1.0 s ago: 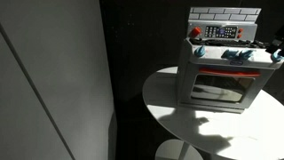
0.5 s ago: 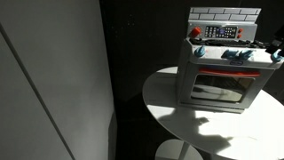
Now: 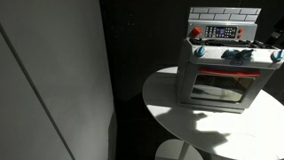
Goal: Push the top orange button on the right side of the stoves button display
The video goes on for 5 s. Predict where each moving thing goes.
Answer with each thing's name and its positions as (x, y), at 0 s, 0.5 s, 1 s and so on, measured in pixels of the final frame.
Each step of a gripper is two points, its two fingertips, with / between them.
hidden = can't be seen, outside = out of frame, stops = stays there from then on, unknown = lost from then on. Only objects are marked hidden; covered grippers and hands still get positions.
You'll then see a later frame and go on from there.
robot gripper: (266, 44)/(269, 45) (262, 37)/(265, 38) (258, 30)/(260, 31) (256, 27)/(258, 28) (256, 27)/(258, 28) (252, 26)/(254, 27) (246, 28)/(248, 29) (243, 29)/(245, 30) (242, 29)/(243, 30) stops

